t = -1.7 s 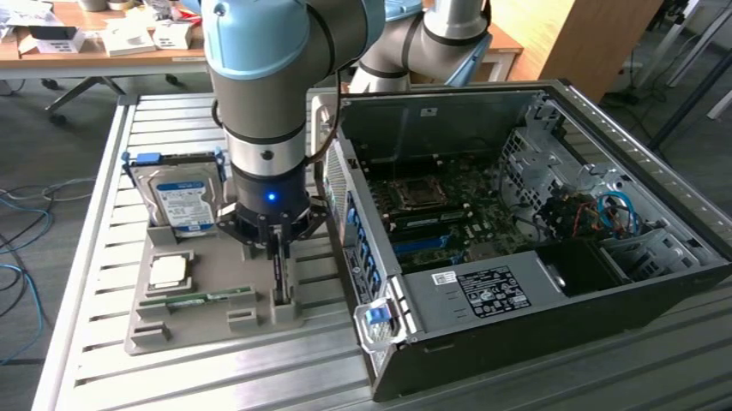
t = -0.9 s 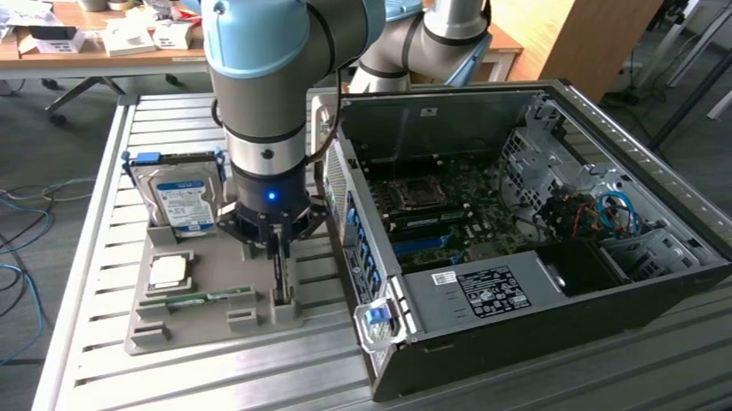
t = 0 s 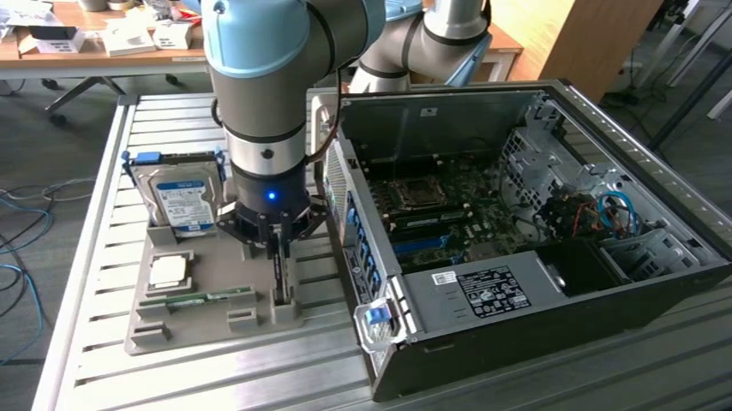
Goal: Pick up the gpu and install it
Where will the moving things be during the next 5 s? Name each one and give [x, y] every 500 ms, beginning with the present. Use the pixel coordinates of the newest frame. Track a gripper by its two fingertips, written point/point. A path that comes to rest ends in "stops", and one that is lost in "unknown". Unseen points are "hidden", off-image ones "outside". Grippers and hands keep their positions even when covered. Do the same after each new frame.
graphics card: [278, 258] [278, 256] [278, 254] [277, 250] [276, 242] [276, 233] [275, 225] [274, 216] [273, 208] [272, 195] [271, 182]
gripper: [288, 253]/[275, 254] [287, 252]/[275, 254] [287, 249]/[275, 250] [287, 244]/[274, 246] [286, 238]/[273, 239] [285, 230]/[272, 232] [284, 222]/[271, 223] [283, 212]/[269, 213] [282, 202]/[268, 203] [281, 189]/[266, 191] [280, 175]/[264, 176]

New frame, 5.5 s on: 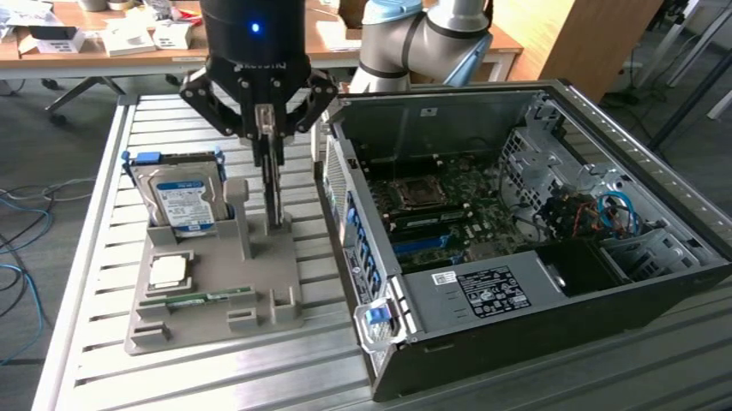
graphics card: [270, 169] [269, 154] [267, 139] [266, 130] [265, 128] [279, 126] [299, 125] [323, 124] [345, 122] [367, 121] [386, 120]
gripper: [278, 159]/[262, 160] [276, 144]/[260, 145] [275, 131]/[258, 132] [274, 123]/[256, 124] [274, 123]/[257, 124] [284, 122]/[266, 123] [303, 120]/[286, 121] [326, 118]/[309, 119] [348, 116]/[332, 117] [369, 114]/[354, 115] [390, 112]/[375, 113]

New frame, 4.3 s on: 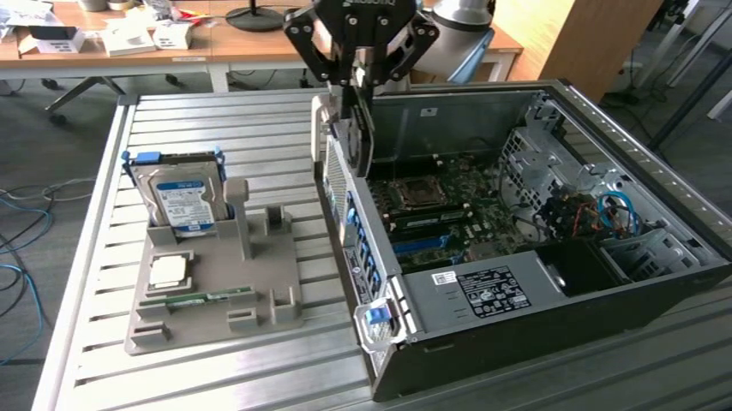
graphics card: [359, 121] [379, 120] [398, 119] [417, 119] [436, 117] [455, 115] [473, 113] [490, 111] [504, 110] stops
gripper: [361, 115]/[345, 115] [382, 113]/[366, 113] [402, 111]/[387, 111] [422, 109]/[407, 109] [441, 107]/[427, 108] [460, 105]/[446, 106] [478, 103]/[464, 104] [500, 101]/[486, 102] [508, 102]/[496, 103] [507, 108]/[494, 109] [510, 108]/[498, 109]

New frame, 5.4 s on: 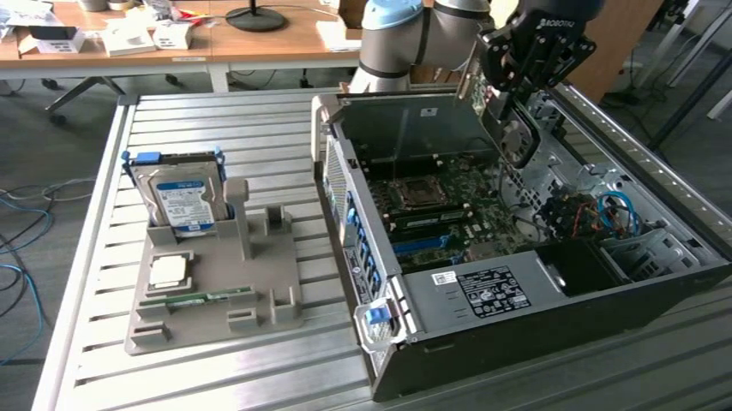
graphics card: [503, 118] [502, 120] [501, 123] [500, 125] [499, 128] [499, 128] [498, 128] [497, 128] stops
gripper: [510, 112]/[498, 113] [509, 118]/[497, 119] [507, 123]/[496, 124] stops

